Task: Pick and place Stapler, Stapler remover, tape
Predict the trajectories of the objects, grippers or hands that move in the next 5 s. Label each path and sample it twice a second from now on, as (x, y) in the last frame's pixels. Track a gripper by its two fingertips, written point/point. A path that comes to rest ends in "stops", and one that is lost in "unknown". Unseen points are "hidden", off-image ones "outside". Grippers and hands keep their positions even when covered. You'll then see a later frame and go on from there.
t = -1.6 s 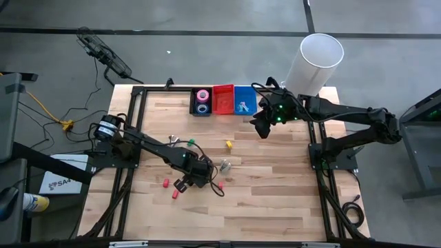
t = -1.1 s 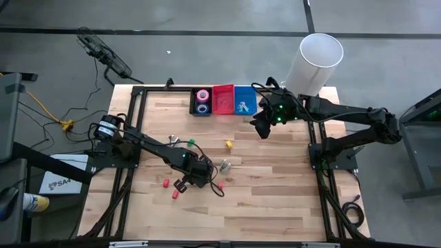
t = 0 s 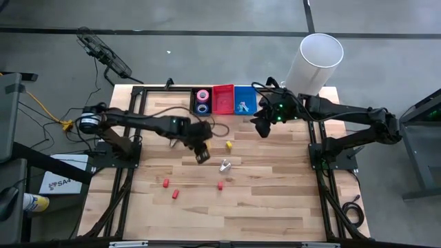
yellow tape roll: (205, 144) (204, 124) (204, 107) hidden (201, 106) (201, 108) (201, 108) (200, 109) (200, 109) (200, 109) hidden
robot's left gripper: (206, 148)/(207, 149) (211, 123)/(212, 123) (207, 102)/(208, 102) (205, 98)/(206, 99) (206, 105)/(207, 106) (206, 109)/(207, 109) (204, 109)/(205, 109) (202, 108)/(206, 110) (202, 106)/(206, 108) (197, 102)/(202, 105) (193, 116)/(198, 120)
robot's right gripper: (250, 121)/(253, 116) (252, 111)/(256, 106) (253, 109)/(257, 104) (254, 108)/(257, 104) (254, 109)/(258, 105) (255, 111)/(259, 107) (256, 111)/(260, 107) (256, 112)/(260, 107) (255, 113)/(259, 108) (255, 113)/(259, 110) (255, 118)/(258, 113)

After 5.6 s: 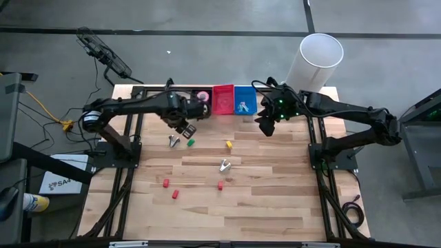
black staple remover: (174, 141) (174, 141) (174, 141) (174, 141) (174, 142) (175, 142) (175, 142) hidden hidden (236, 102) (236, 102)
robot's left gripper: (173, 122)/(178, 126) (165, 136)/(171, 139) (165, 140)/(176, 145) (171, 137)/(181, 142) (172, 138)/(182, 142) (175, 139)/(179, 141) (184, 134)/(187, 135) (204, 111)/(207, 114) (226, 95)/(227, 99) (235, 96)/(236, 100) (235, 97)/(236, 102)
robot's right gripper: (255, 121)/(258, 116) (255, 121)/(257, 116) (255, 121)/(257, 116) (255, 120)/(258, 116) (255, 120)/(258, 115) (255, 120)/(258, 115) (253, 118)/(256, 113) (249, 118)/(251, 112) (242, 115)/(243, 109) (239, 107)/(239, 100) (234, 110)/(234, 100)

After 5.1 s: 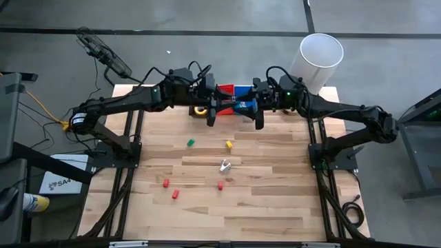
robot's left gripper: (236, 98)/(236, 102) (236, 98)/(236, 102) (236, 97)/(236, 102) (235, 97)/(236, 103) (232, 97)/(234, 104) (214, 91)/(217, 98) (205, 93)/(208, 100) (190, 96)/(193, 103) (176, 101)/(179, 107) (176, 106)/(178, 113) (176, 108)/(178, 115)
robot's right gripper: (233, 110)/(233, 100) (232, 111)/(231, 103) (230, 108)/(229, 105) (230, 109)/(229, 105) (230, 109)/(230, 106) (235, 101)/(236, 99) (236, 96)/(238, 94) (238, 98)/(240, 98) (246, 99)/(248, 99) (246, 103)/(248, 103) (243, 105)/(248, 106)

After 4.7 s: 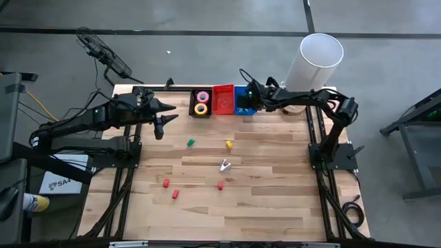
robot's right gripper: (245, 104)/(248, 105) (243, 104)/(247, 105) (239, 104)/(244, 104) (232, 113)/(237, 112) (227, 137)/(228, 132) (227, 160)/(224, 149) (229, 168)/(223, 157) (222, 170)/(215, 160) (227, 171)/(220, 162) (231, 170)/(224, 162) (230, 166)/(227, 162)

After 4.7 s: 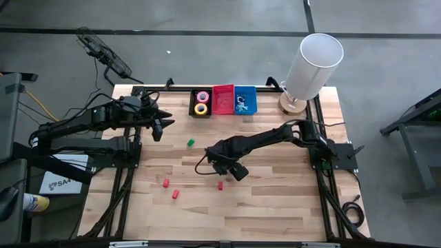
robot's right gripper: (231, 169)/(225, 162) (230, 165)/(229, 162) (234, 170)/(235, 167) (234, 164)/(236, 160) (241, 135)/(244, 132) (243, 108)/(246, 106) (243, 100)/(246, 99) (245, 104)/(249, 103) (245, 104)/(249, 103) (244, 104)/(249, 104) (241, 105)/(250, 104)

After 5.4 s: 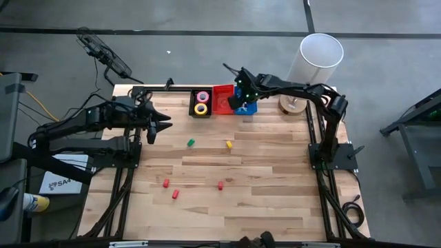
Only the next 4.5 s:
small yellow cap: (229, 144) (229, 144) (229, 144) hidden hidden hidden hidden (218, 146) hidden hidden
robot's left gripper: (171, 118)/(172, 124) (167, 117)/(169, 123) (168, 118)/(169, 124) (167, 122)/(168, 128) (167, 123)/(168, 129) (167, 123)/(168, 129) (167, 123)/(168, 129) (167, 123)/(168, 129) (168, 125)/(168, 131) (168, 128)/(167, 134)
robot's right gripper: (235, 104)/(243, 101) (228, 117)/(236, 114) (227, 132)/(236, 128) (225, 143)/(234, 139) (223, 145)/(232, 141) (224, 147)/(231, 143) (224, 150)/(230, 146) (225, 154)/(231, 149) (216, 155)/(223, 153) (209, 151)/(216, 149)

